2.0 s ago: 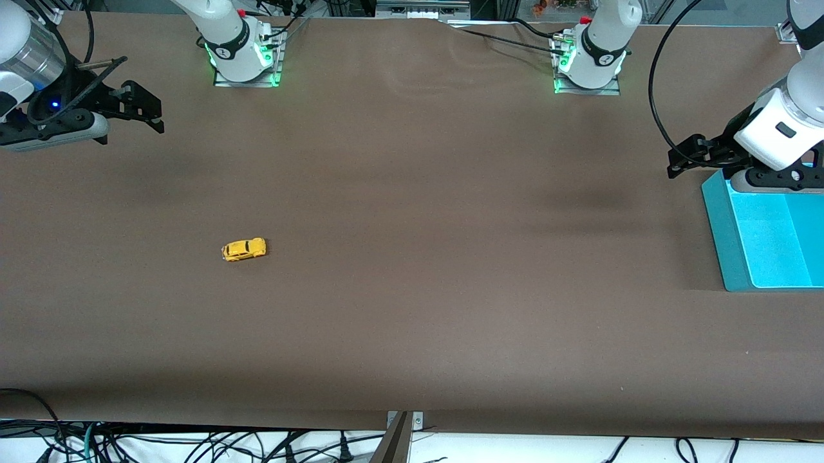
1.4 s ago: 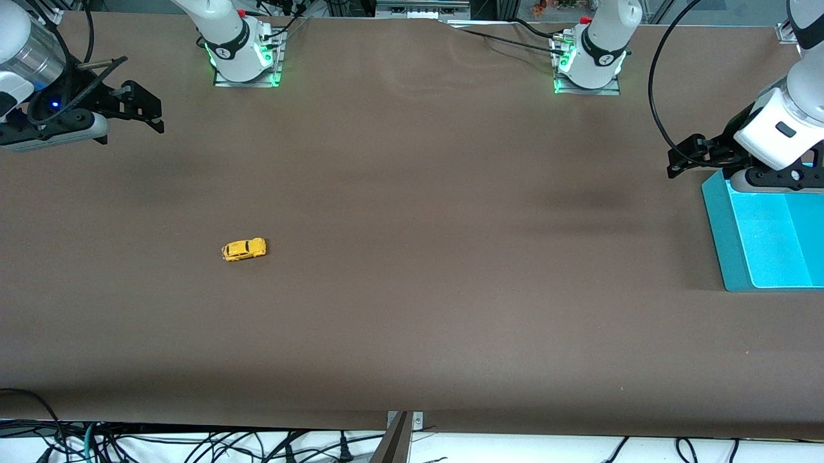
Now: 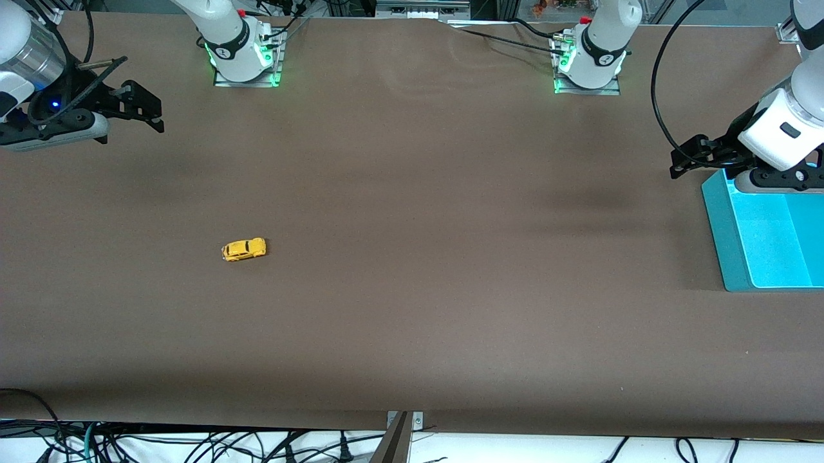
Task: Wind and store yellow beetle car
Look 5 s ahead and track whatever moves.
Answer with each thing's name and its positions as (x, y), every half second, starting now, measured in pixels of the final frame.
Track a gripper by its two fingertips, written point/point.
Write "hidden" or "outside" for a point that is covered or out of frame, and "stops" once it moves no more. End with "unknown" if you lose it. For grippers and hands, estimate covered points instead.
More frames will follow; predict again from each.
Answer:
robot's right gripper: (107, 139)/(160, 128) (107, 139)/(160, 128) (113, 141)/(164, 131) (137, 167)/(184, 154) (177, 202)/(210, 172) (216, 242)/(226, 207) (237, 263)/(238, 229) (243, 263)/(245, 230) (245, 257)/(246, 239) stops

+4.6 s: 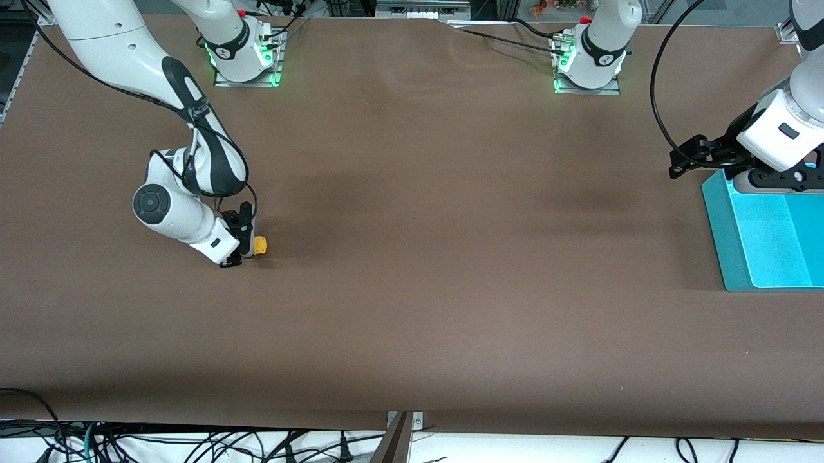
yellow toy beetle car: (245, 250) (244, 249) (235, 249) (223, 248) (196, 244) (169, 240) (188, 236) (209, 231) (356, 211) (511, 189) (608, 174)
robot's right gripper: (245, 257)/(246, 239) (245, 256)/(246, 241) (242, 257)/(243, 241) (222, 256)/(222, 240) (194, 253)/(194, 238) (165, 249)/(164, 234) (158, 249)/(159, 232) (154, 262)/(157, 227) (140, 262)/(151, 224) (125, 249)/(145, 210) (106, 224)/(140, 190)

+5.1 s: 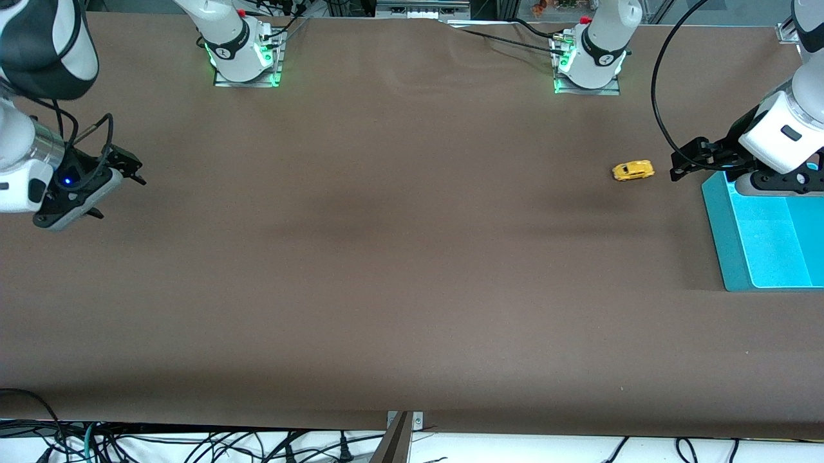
yellow toy beetle car: (632, 170) (662, 166) (662, 166) (662, 166) (662, 166) (662, 166) (662, 166) (662, 166) (662, 166) (664, 168) (673, 172)
robot's left gripper: (679, 174)/(729, 175) (683, 174)/(734, 175) (685, 152)/(731, 169) (702, 153)/(738, 182) (695, 151)/(716, 185) (690, 149)/(703, 181) (676, 147)/(689, 177) (667, 148)/(678, 176) (661, 150)/(671, 179) (663, 160)/(667, 175) (672, 163)/(676, 178)
robot's right gripper: (101, 214)/(140, 183) (88, 169)/(138, 147) (95, 153)/(148, 138) (92, 149)/(147, 136) stops

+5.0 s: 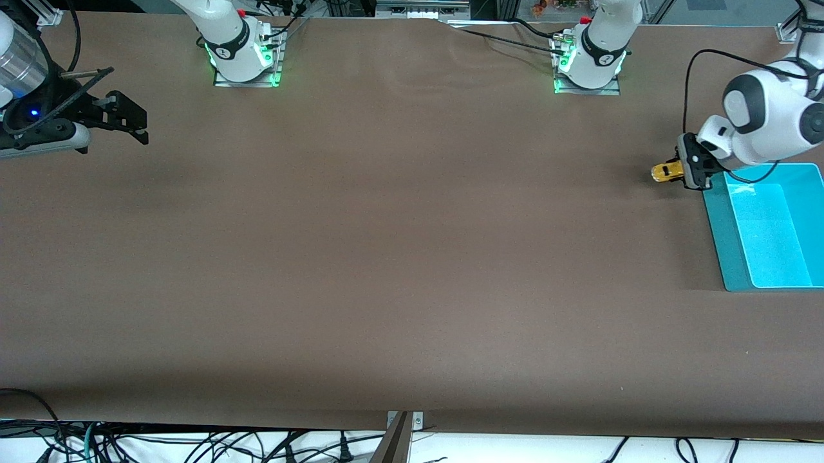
yellow toy beetle car: (672, 171) (716, 195) (753, 210) (778, 216) (762, 219) (754, 221) stops
robot's left gripper: (671, 162)/(675, 178) (719, 187)/(723, 205) (758, 210)/(761, 228) (785, 205)/(787, 223) (764, 208)/(766, 225) (772, 205)/(775, 236) (795, 199)/(800, 237) (794, 190)/(806, 232) (763, 192)/(782, 233) (703, 167)/(743, 199) (696, 172)/(748, 182)

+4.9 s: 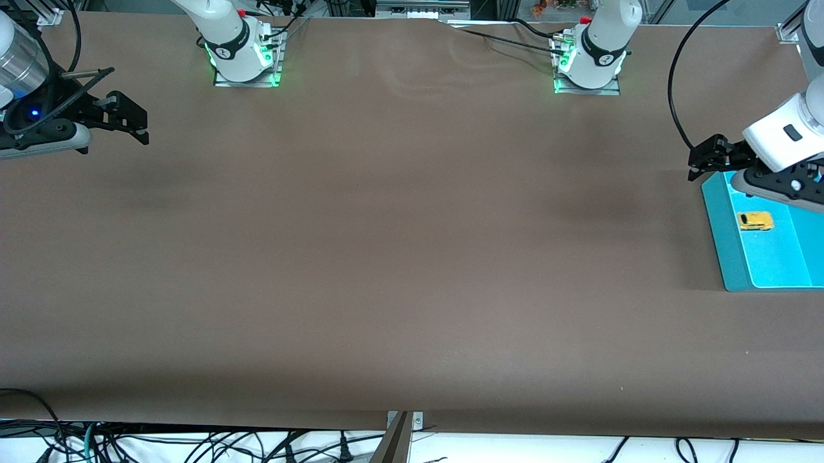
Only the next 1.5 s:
robot's left gripper: (697, 174)/(749, 189) (681, 154)/(731, 158) (685, 160)/(734, 164) (687, 164)/(737, 168)

